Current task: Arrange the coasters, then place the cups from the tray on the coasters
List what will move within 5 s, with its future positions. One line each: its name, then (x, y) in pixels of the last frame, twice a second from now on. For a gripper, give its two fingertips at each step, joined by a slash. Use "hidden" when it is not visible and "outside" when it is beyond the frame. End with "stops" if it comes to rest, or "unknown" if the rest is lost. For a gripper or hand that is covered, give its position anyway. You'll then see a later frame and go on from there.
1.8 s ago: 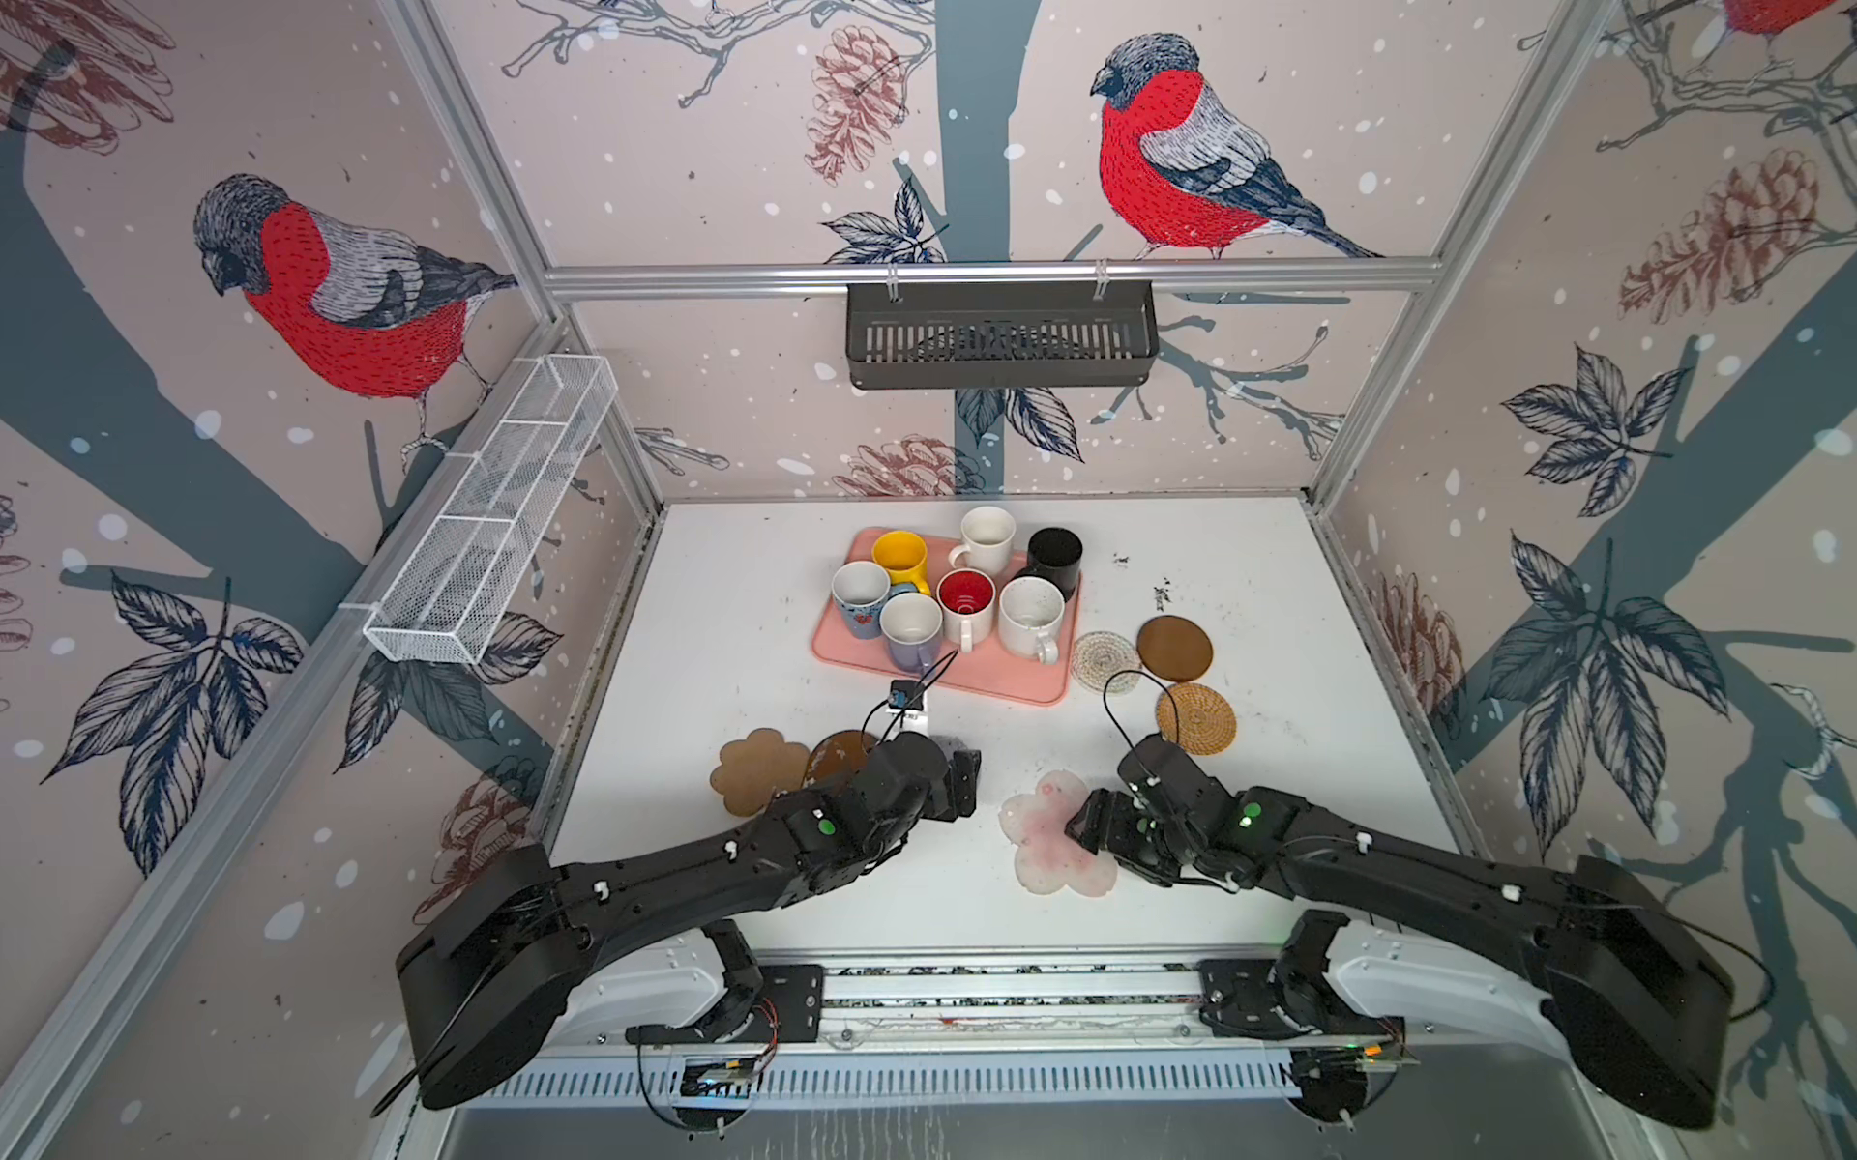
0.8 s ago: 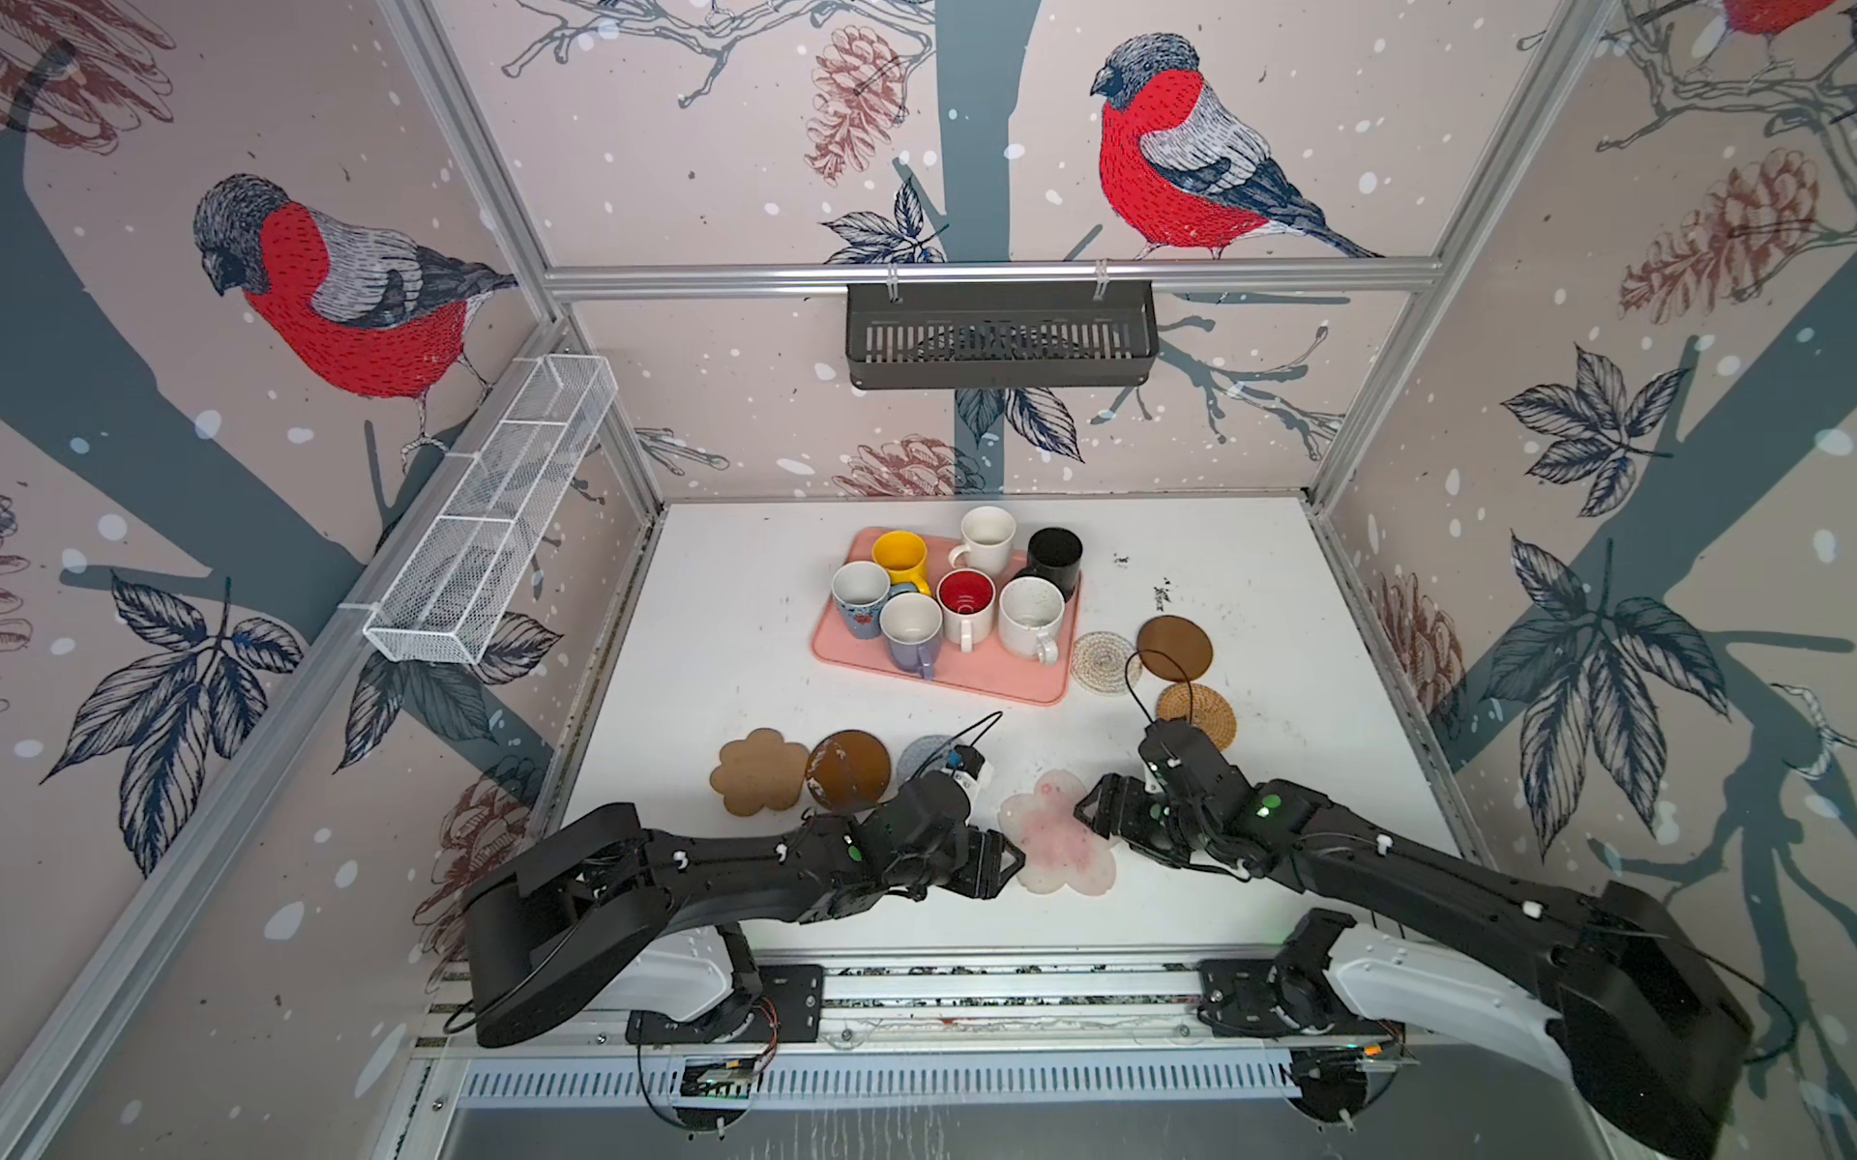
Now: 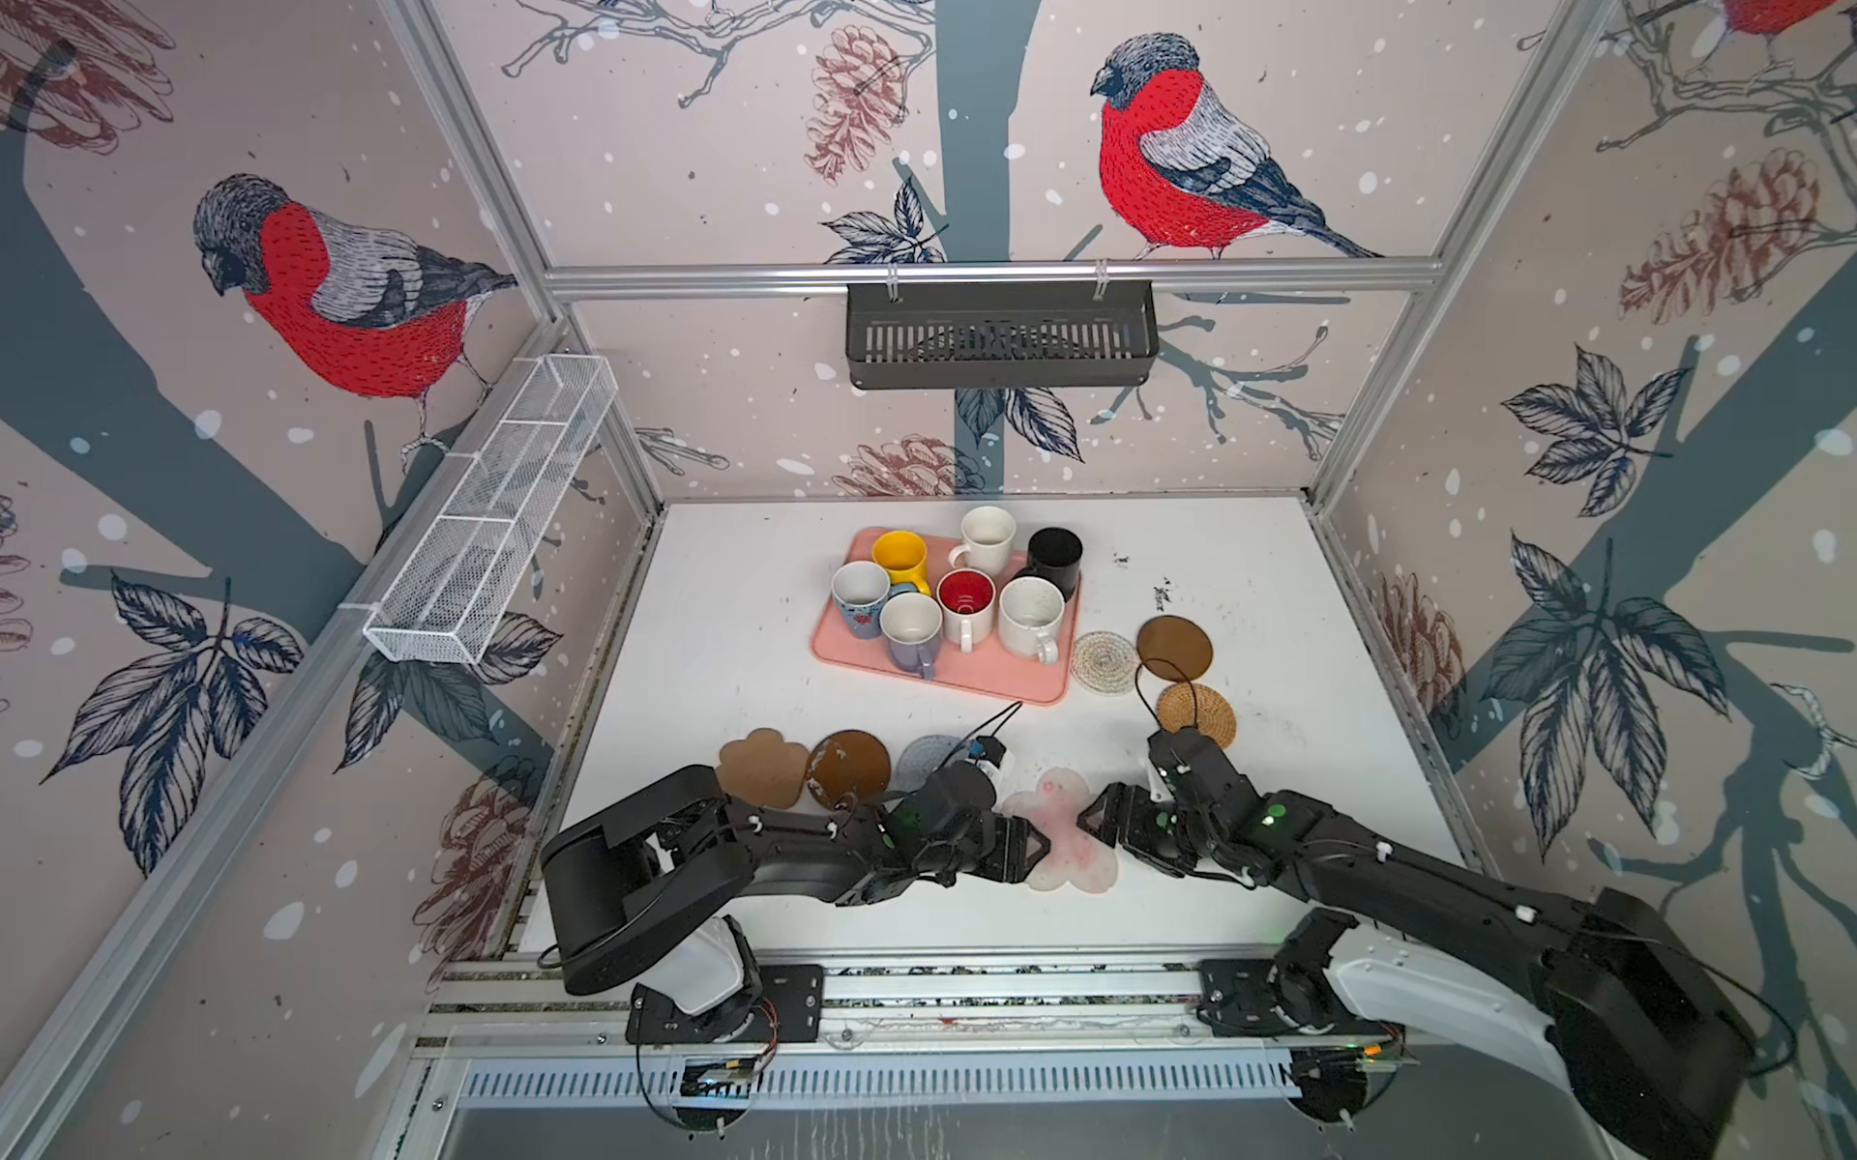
pink flower-shaped coaster: (1062, 829) (1059, 814) (1057, 798) (1056, 792) (1047, 789) stops
robot's left gripper: (1012, 839)/(1048, 847) (1003, 812)/(1038, 815) (1010, 793)/(1045, 795) (987, 763)/(1032, 765) (950, 752)/(1000, 754) (935, 754)/(988, 755) (916, 742)/(979, 743) (903, 738)/(968, 737) (909, 715)/(975, 717) (912, 672)/(980, 672) (908, 679)/(976, 678)
robot's right gripper: (1079, 822)/(1122, 843) (1073, 804)/(1114, 826) (1066, 792)/(1106, 812) (1064, 784)/(1103, 804) (1051, 783)/(1089, 802) (1066, 786)/(1104, 805) (1074, 809)/(1113, 828) (1050, 817)/(1088, 832) (1072, 776)/(1113, 792) (1124, 670)/(1153, 678) (1110, 651)/(1145, 658)

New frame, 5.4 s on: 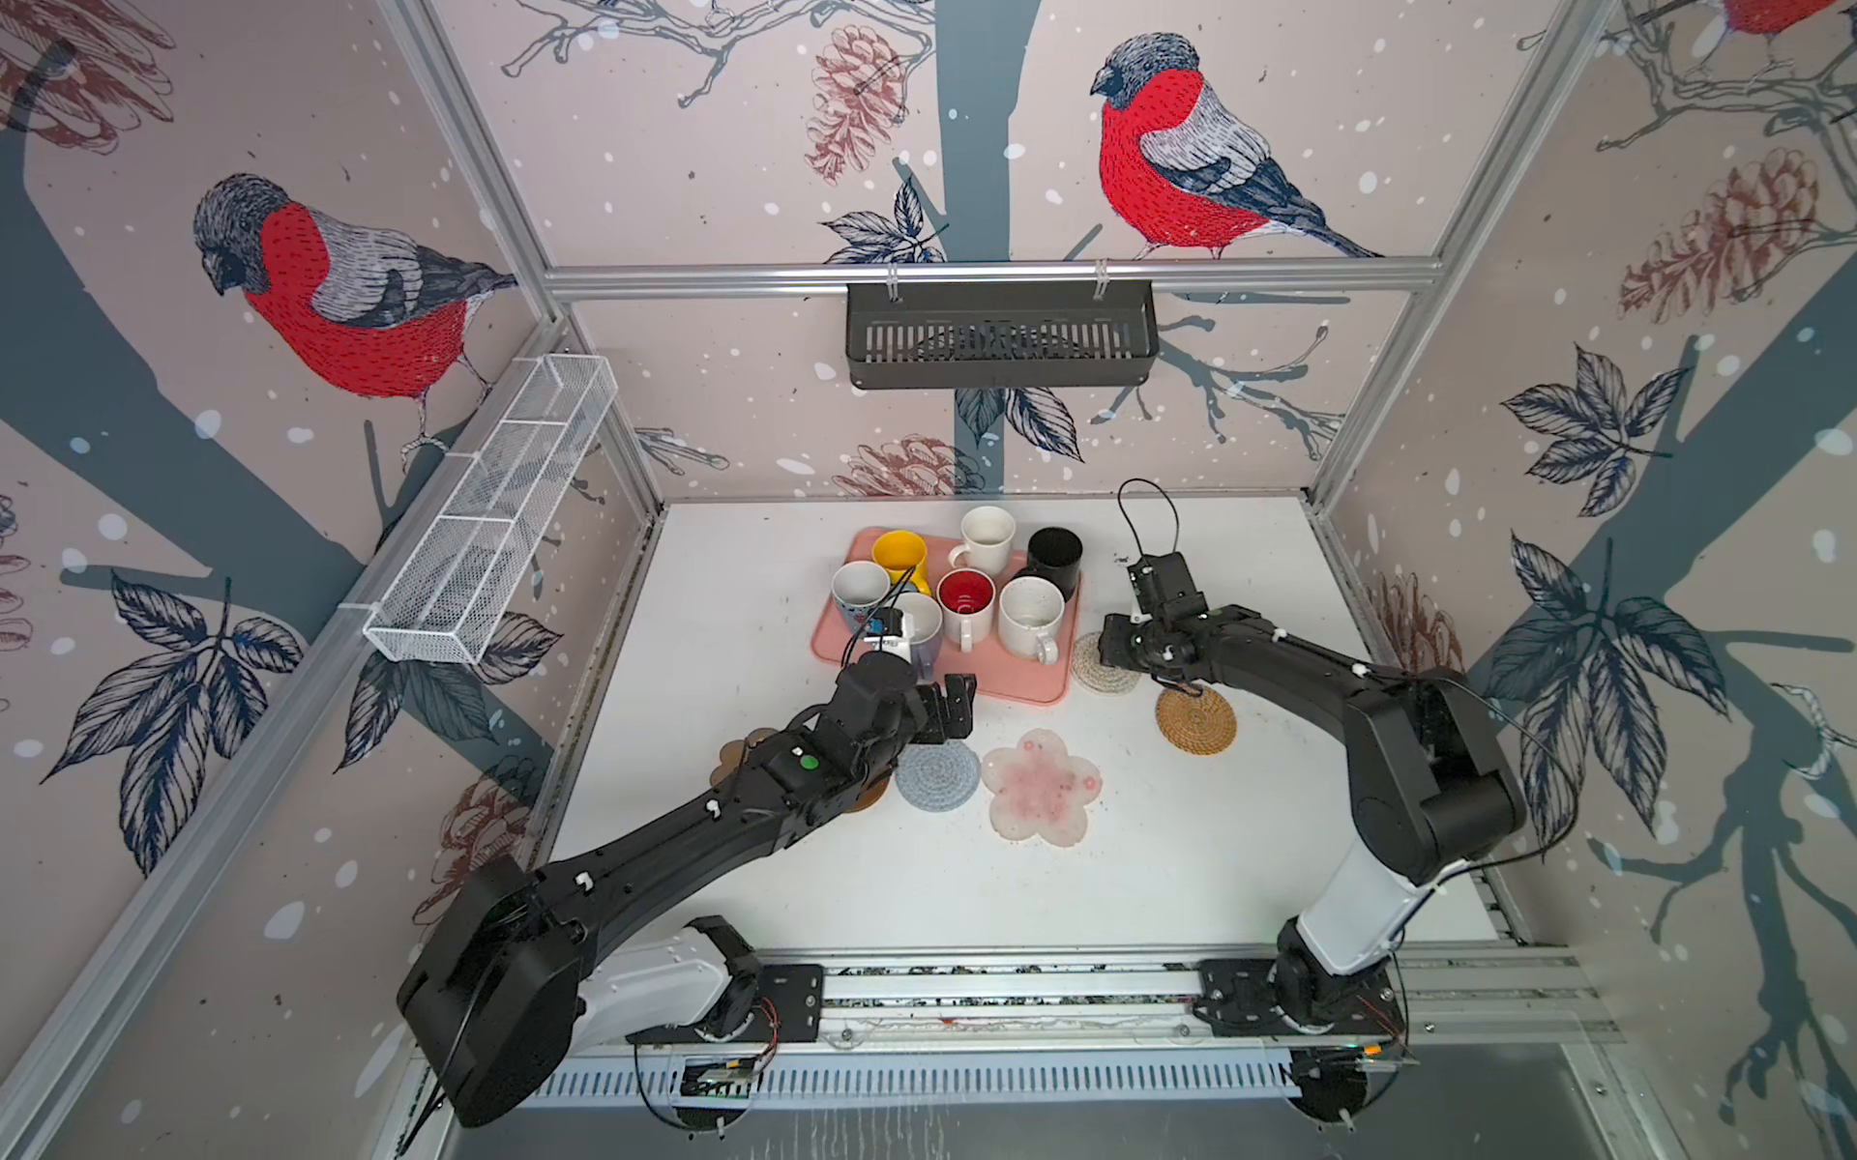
cream woven round coaster: (1105, 661) (1105, 661) (1107, 664) (1118, 679) (1134, 708) (1129, 743) (1141, 767) (1146, 790) (1140, 809) stops
robot's left gripper: (906, 681)/(973, 680) (894, 684)/(962, 682) (877, 702)/(945, 701) (872, 711)/(939, 710) stops
robot's right gripper: (1097, 644)/(1132, 650) (1094, 648)/(1124, 652) (1095, 660)/(1125, 663) (1111, 683)/(1142, 685) (1126, 720)/(1158, 722) (1118, 757)/(1151, 757) (1136, 780)/(1172, 785) (1136, 809)/(1172, 814) stops

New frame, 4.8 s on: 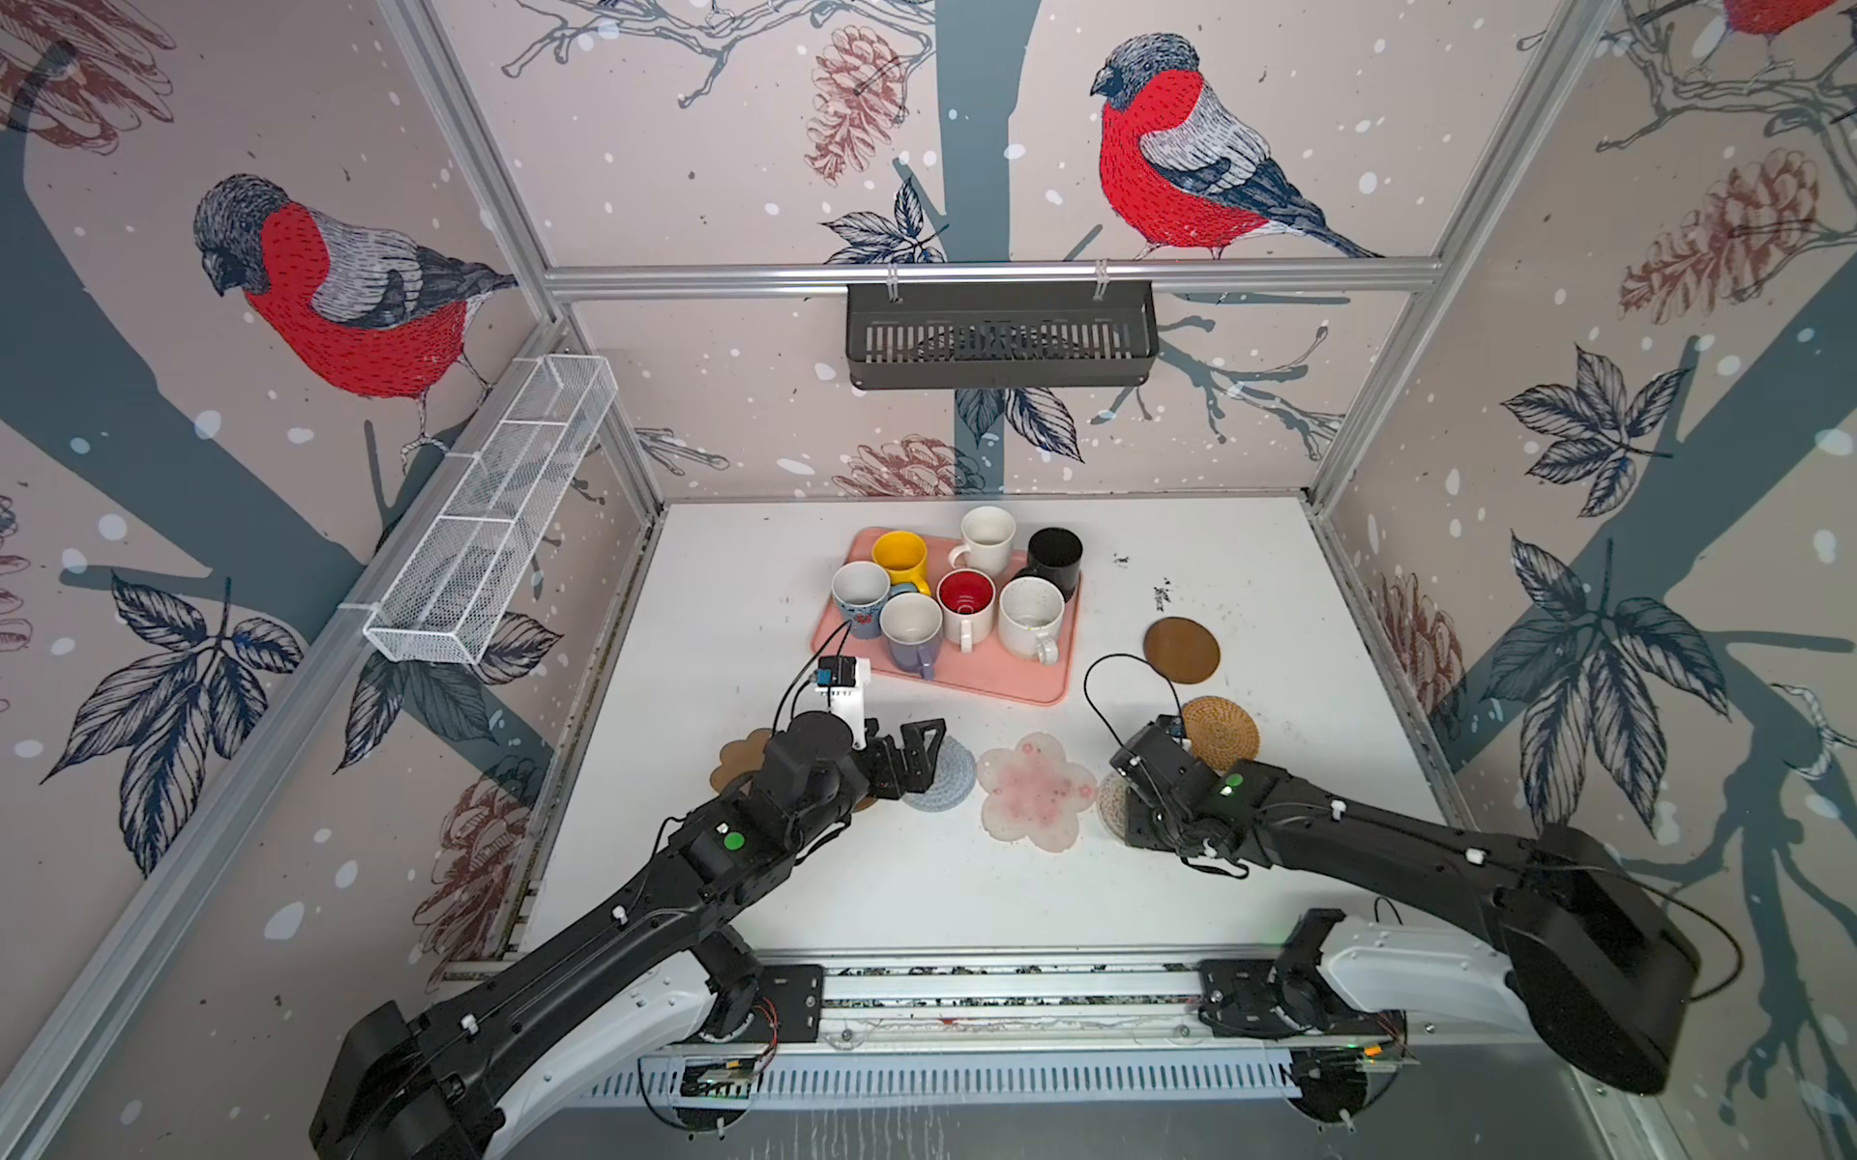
tan rattan round coaster: (1219, 731) (1219, 731) (1219, 731) (1219, 731) (1219, 731) (1219, 731) (1222, 734) (1227, 748) (1219, 760) (1219, 792) (1220, 793)
robot's left gripper: (878, 722)/(942, 724) (880, 723)/(944, 724) (886, 710)/(951, 711) (919, 691)/(984, 694) (929, 691)/(993, 695) (920, 709)/(984, 714) (916, 725)/(979, 732) stops
robot's right gripper: (1128, 820)/(1166, 825) (1123, 817)/(1162, 822) (1124, 777)/(1168, 785) (1199, 721)/(1241, 740) (1213, 718)/(1250, 736) (1204, 736)/(1240, 753) (1209, 738)/(1244, 757) (1214, 754)/(1248, 777) (1204, 765)/(1239, 790) (1203, 779)/(1240, 805) (1191, 763)/(1227, 786)

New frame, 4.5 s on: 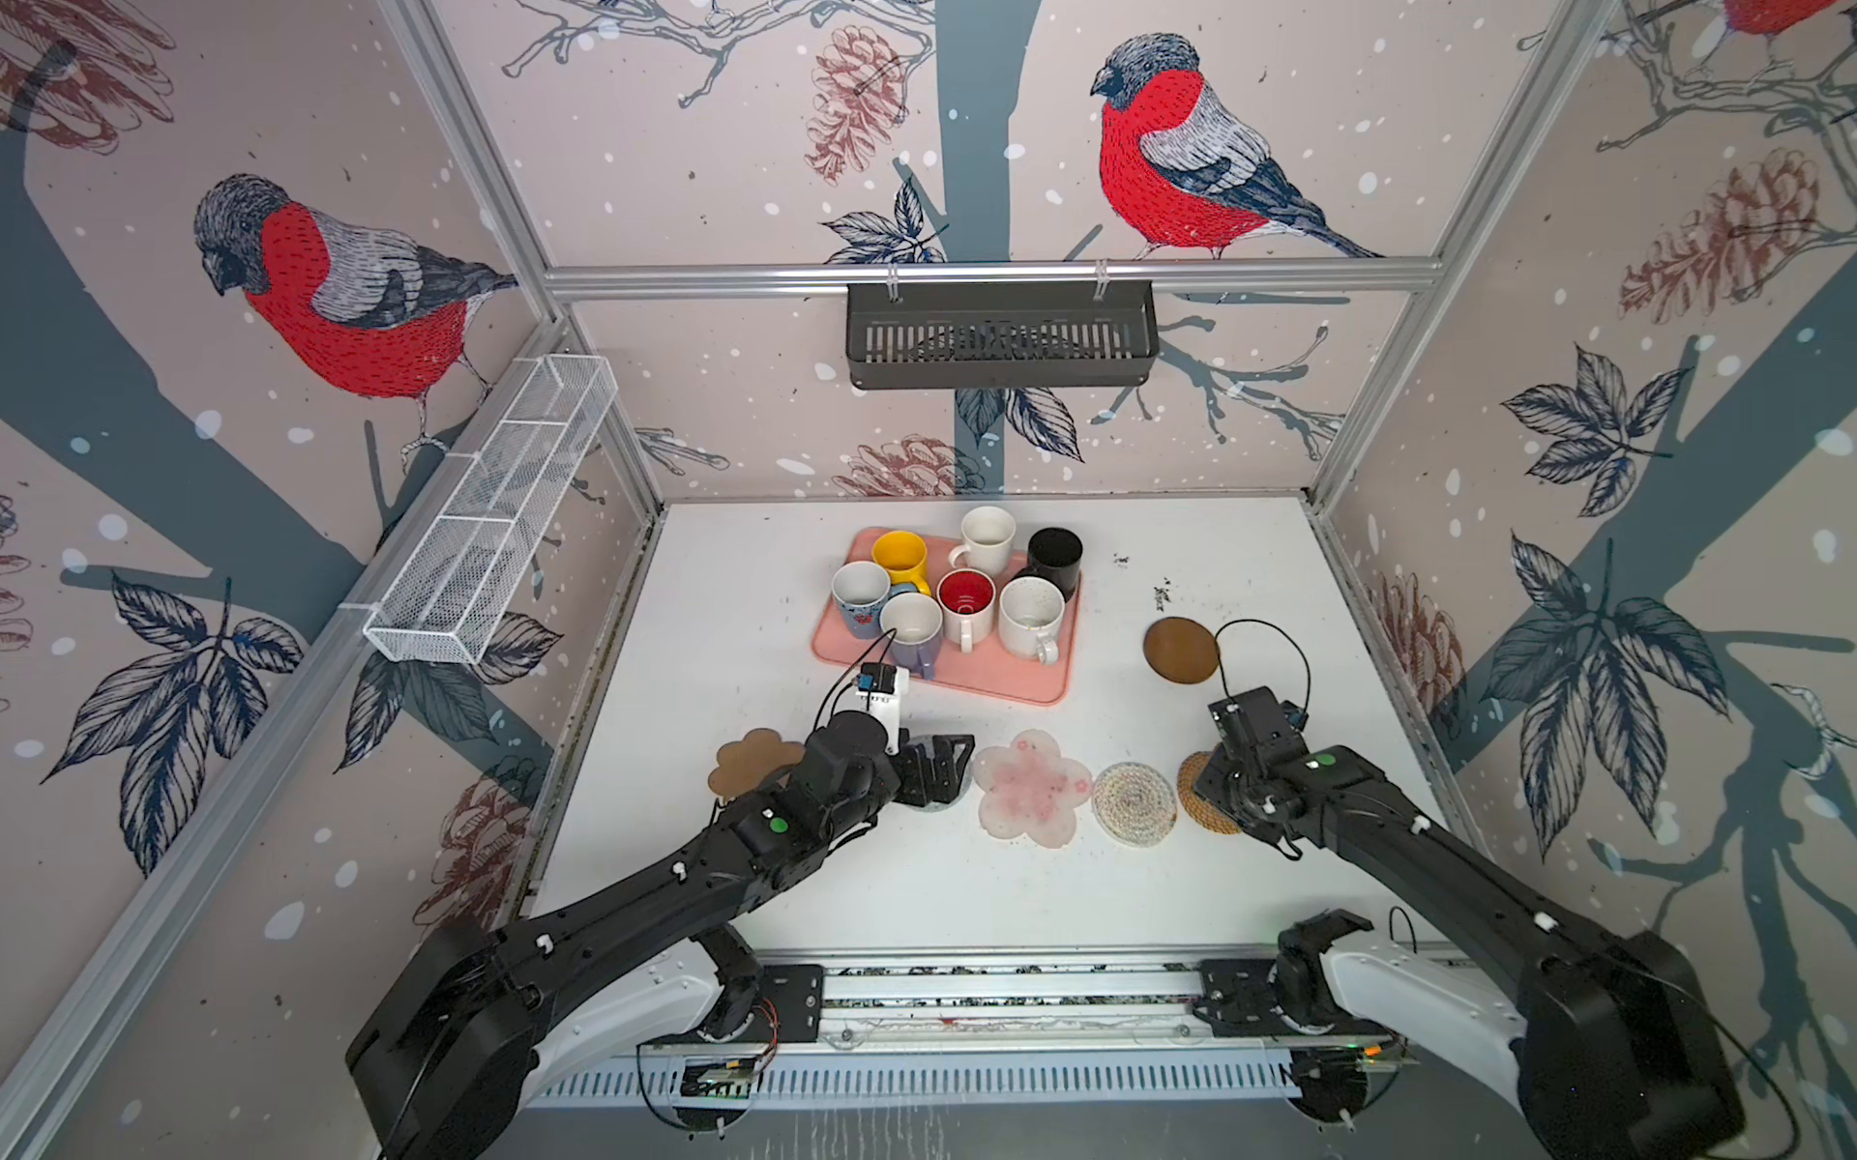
robot's right gripper: (1203, 779)/(1240, 805) (1191, 763)/(1227, 786) (1193, 774)/(1229, 797) (1194, 772)/(1230, 794) (1196, 757)/(1234, 781) (1190, 692)/(1239, 717) (1161, 635)/(1218, 652) (1138, 620)/(1189, 629) (1135, 628)/(1181, 634) (1140, 643)/(1182, 648) (1166, 647)/(1204, 654)

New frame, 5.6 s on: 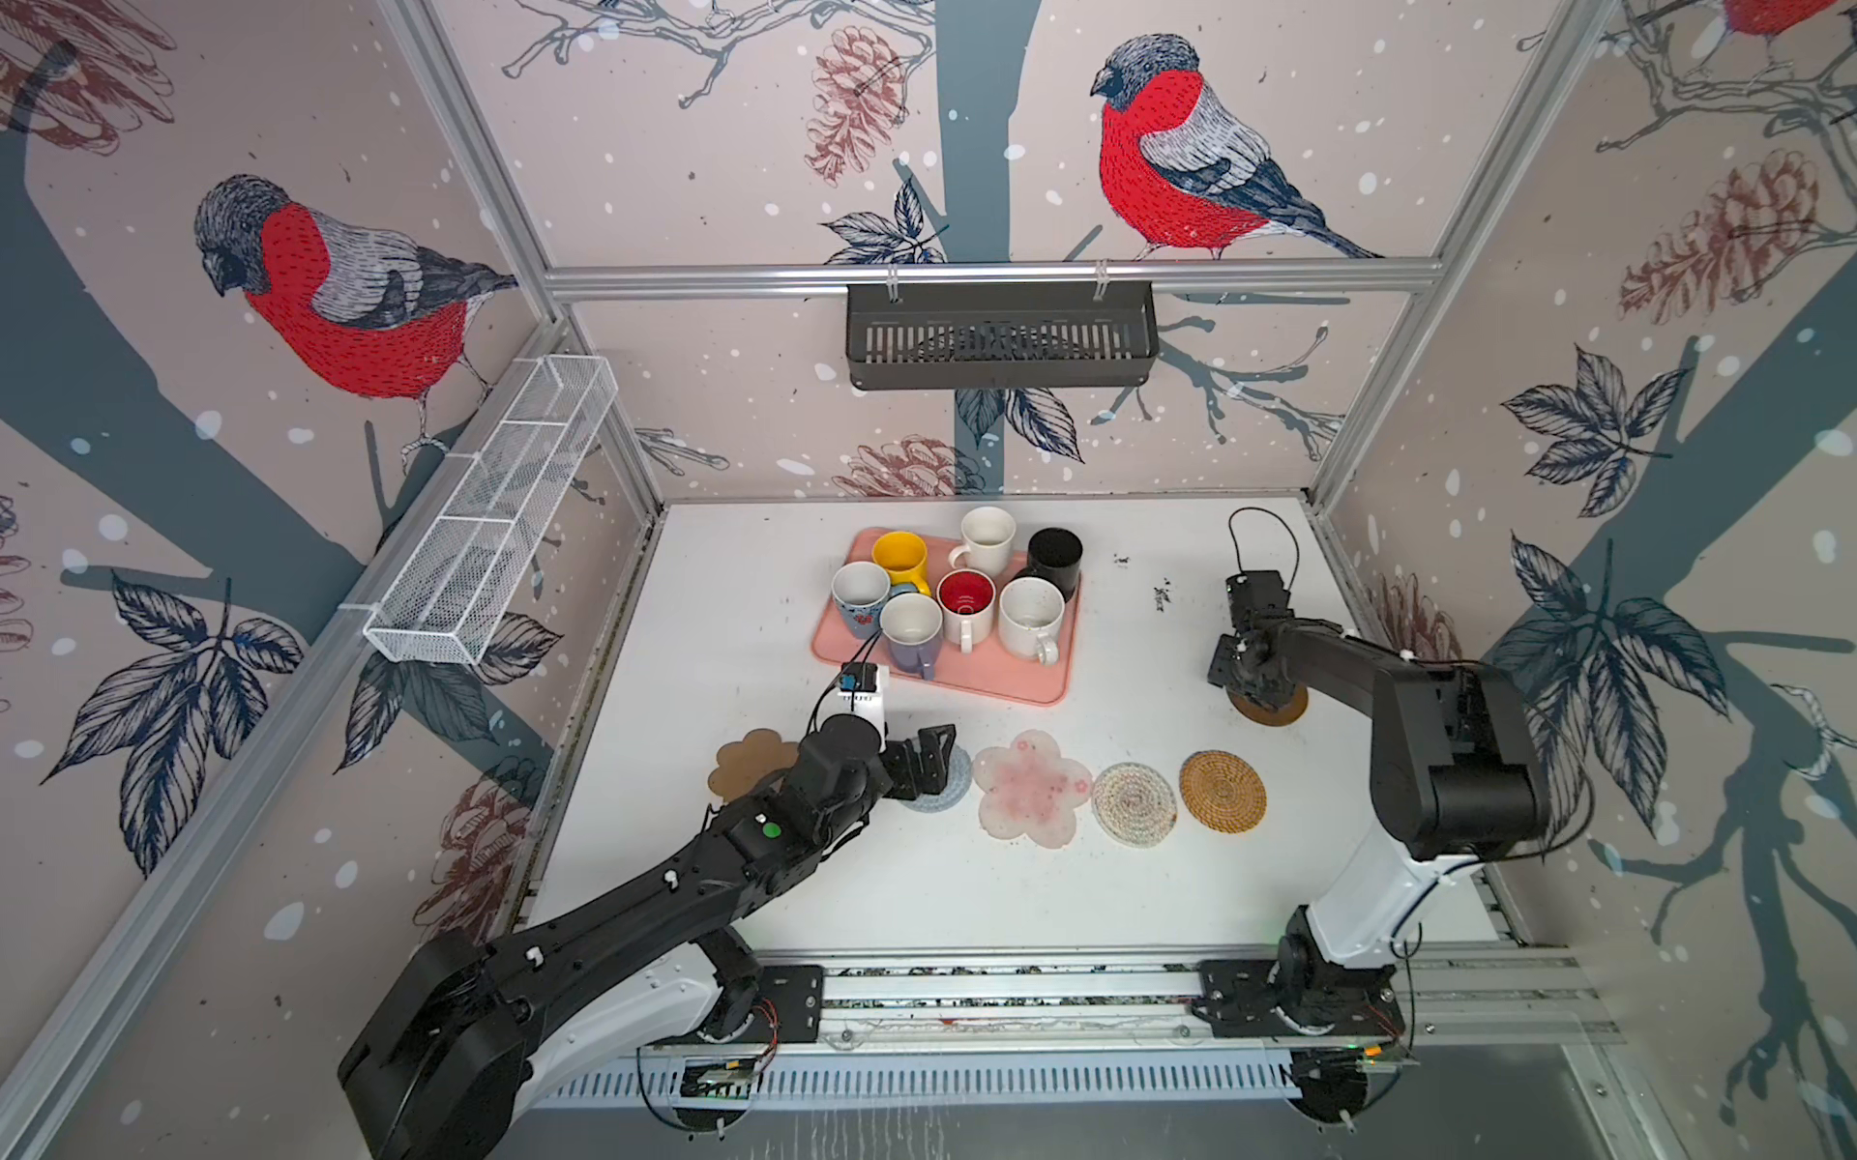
dark brown round coaster: (1268, 690) (1285, 705) (1283, 703) (1282, 702) (1283, 702) (1285, 705) (1303, 725) (1313, 740) stops
robot's right gripper: (1225, 675)/(1263, 689) (1255, 701)/(1293, 720) (1268, 701)/(1308, 725) (1266, 663)/(1308, 685) (1250, 661)/(1289, 677) (1258, 668)/(1296, 683) (1273, 689)/(1311, 706) (1283, 706)/(1321, 725) (1284, 719)/(1322, 739) (1274, 733)/(1314, 754) (1319, 704)/(1356, 728)

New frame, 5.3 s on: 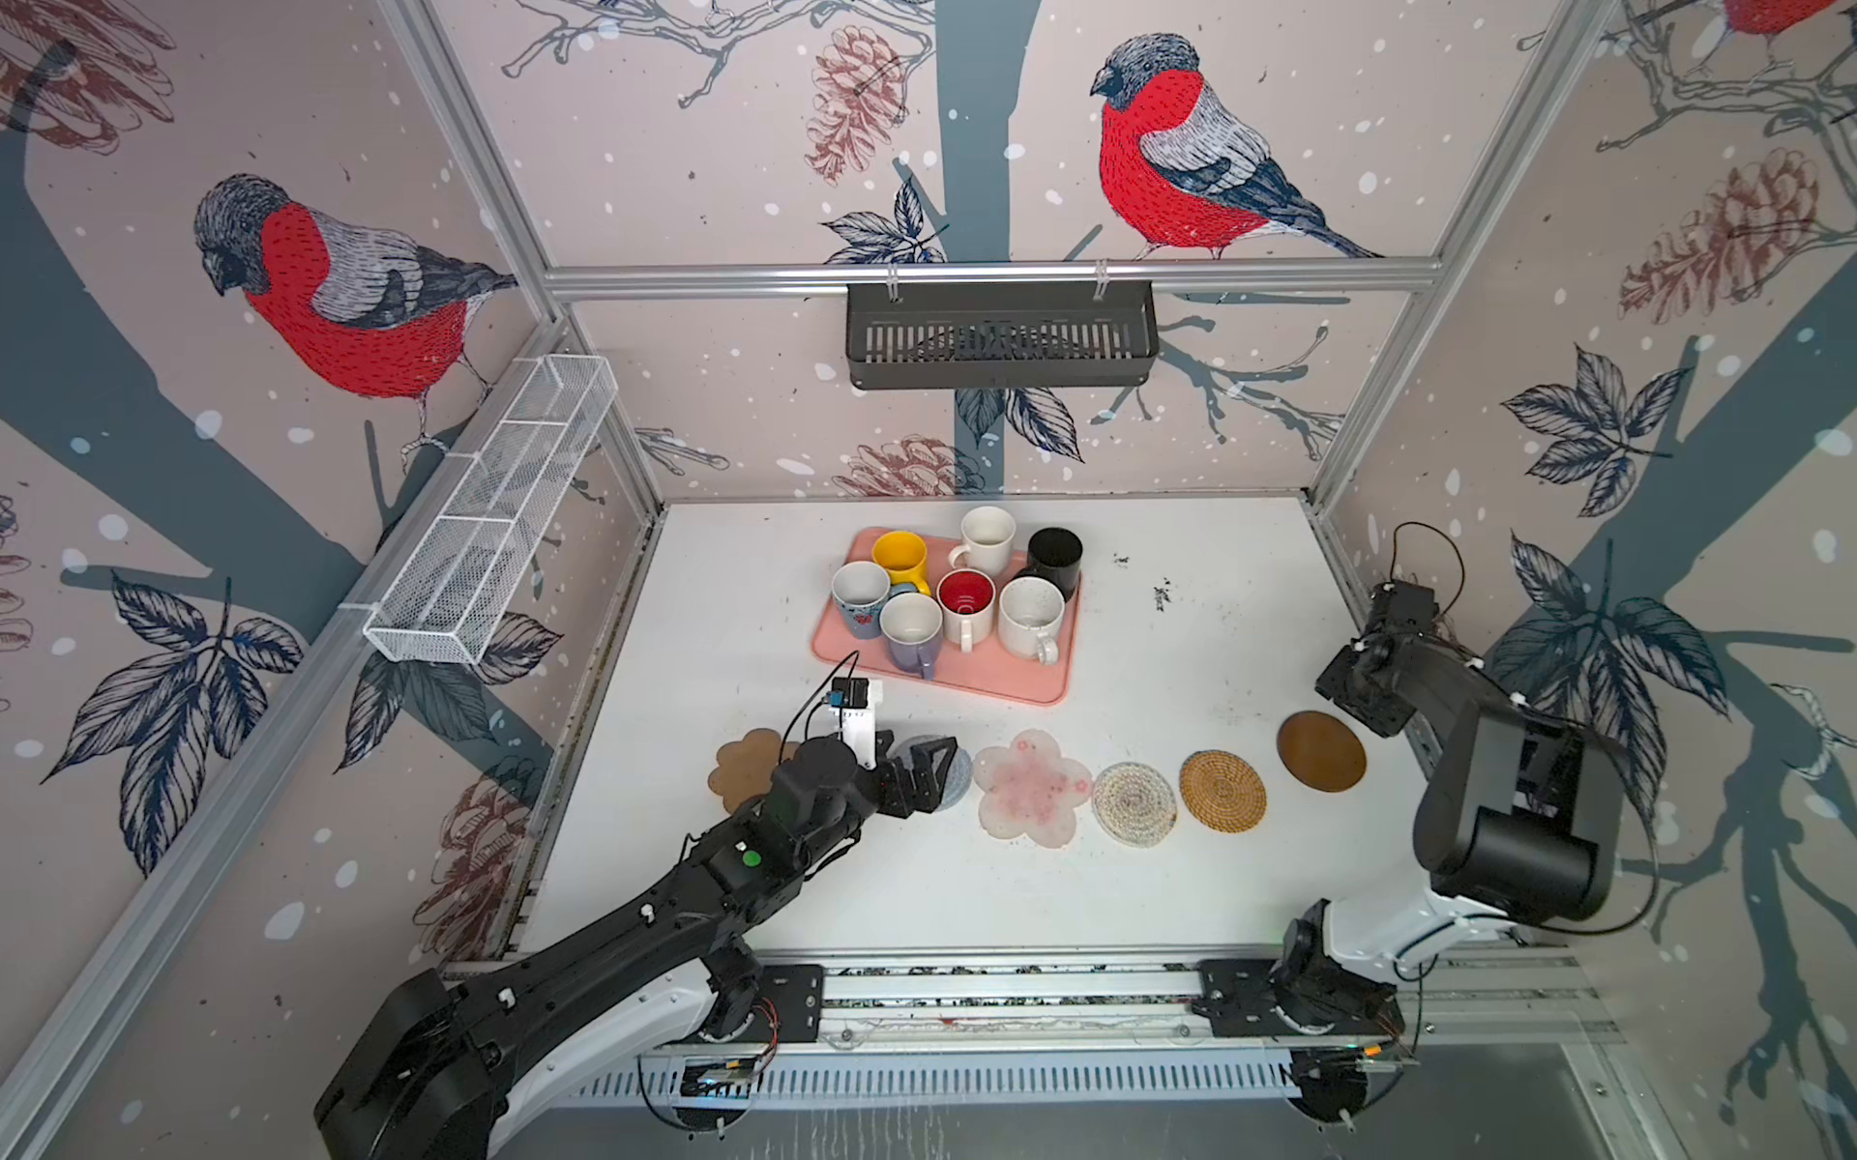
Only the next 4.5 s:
robot's left gripper: (894, 735)/(954, 743) (895, 739)/(955, 746) (895, 737)/(955, 745) (894, 735)/(954, 743) (893, 733)/(954, 741) (882, 728)/(946, 733) (877, 730)/(942, 734) (878, 733)/(943, 738) (876, 727)/(940, 731) (875, 680)/(935, 678)
robot's right gripper: (1335, 692)/(1371, 717) (1325, 694)/(1357, 716) (1318, 697)/(1346, 716) (1317, 710)/(1343, 729) (1319, 724)/(1346, 743) (1329, 677)/(1363, 701) (1275, 695)/(1308, 713) (1272, 716)/(1305, 734) (1259, 655)/(1295, 672) (1178, 600)/(1213, 609)

